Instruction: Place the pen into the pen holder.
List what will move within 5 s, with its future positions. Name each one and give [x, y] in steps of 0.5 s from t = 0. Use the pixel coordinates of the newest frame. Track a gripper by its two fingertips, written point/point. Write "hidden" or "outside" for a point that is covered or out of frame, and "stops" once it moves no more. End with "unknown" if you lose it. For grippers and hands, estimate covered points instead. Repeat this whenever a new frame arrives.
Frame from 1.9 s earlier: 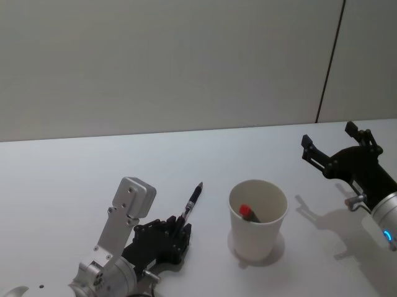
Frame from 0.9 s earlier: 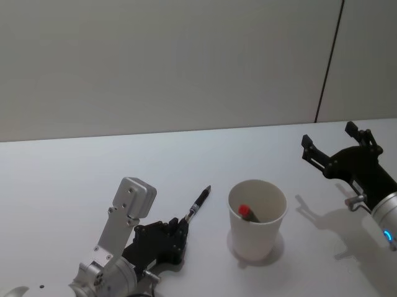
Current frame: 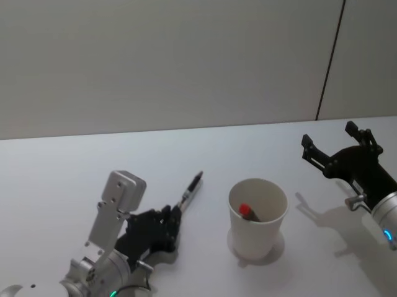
black pen: [184, 200] [166, 156] [152, 98] [139, 38] [132, 9] [127, 1] [127, 0] [135, 6] [141, 14] [143, 18] [143, 18]
robot's left gripper: [170, 213]/[178, 216] [153, 170]/[161, 173] [138, 119]/[147, 122] [129, 59]/[139, 62] [120, 22]/[131, 25] [117, 10]/[128, 13] [117, 8]/[127, 11] [128, 32]/[139, 35] [132, 42]/[142, 45] [133, 44]/[143, 48] [133, 45]/[143, 49]
robot's right gripper: [305, 137]/[347, 124] [305, 137]/[347, 124] [305, 137]/[347, 124] [289, 122]/[330, 107] [260, 97]/[299, 81] [246, 94]/[282, 80] [235, 77]/[266, 72] [213, 37]/[236, 43] outside/[186, 4] outside outside

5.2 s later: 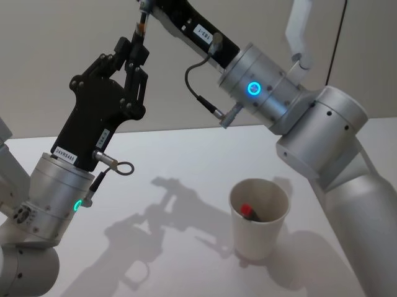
black pen: [143, 19] [141, 18] [141, 18] [141, 18] [141, 18] [141, 18] [141, 18] [142, 18] [142, 18] [142, 18] [182, 10]
robot's left gripper: [133, 45]/[143, 49] [133, 45]/[143, 49] [133, 45]/[143, 49] [133, 45]/[143, 49] [133, 45]/[143, 49] [133, 45]/[143, 49] [133, 45]/[143, 49] [133, 45]/[143, 49] [133, 45]/[143, 49] [125, 40]/[155, 50] [114, 37]/[165, 55]

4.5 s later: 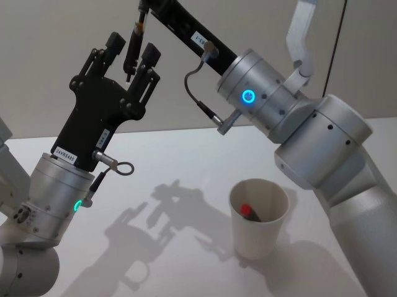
black pen: [142, 18] [182, 10] [221, 3] [238, 26] [240, 71] [242, 115] [250, 135] [258, 143] [245, 200] [249, 219] [249, 219]
red-capped marker: [254, 224] [254, 224] [254, 224] [254, 224] [254, 224] [254, 224] [254, 224] [254, 223] [255, 219] [261, 217] [261, 217]
robot's left gripper: [125, 40]/[155, 50] [114, 37]/[165, 55] [89, 19]/[143, 37] outside outside outside outside stops
robot's right gripper: outside outside outside outside [219, 43]/[225, 42] [219, 96]/[226, 93] [233, 115]/[241, 110] [245, 107]/[253, 102] [236, 109]/[265, 91] [227, 116]/[277, 84] [264, 106]/[319, 75]

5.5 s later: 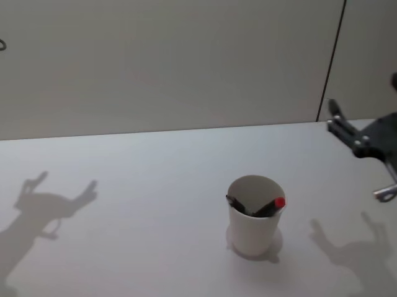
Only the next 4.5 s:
robot's left gripper: outside outside/[106, 2] [136, 72]/[179, 92] [164, 104]/[204, 125] stops
robot's right gripper: [337, 101]/outside [369, 100]/outside [378, 99]/outside [381, 99]/outside [381, 99]/outside [378, 101]/outside [355, 115]/outside [329, 128]/[377, 113] [307, 137]/[349, 124] [305, 137]/[348, 124]

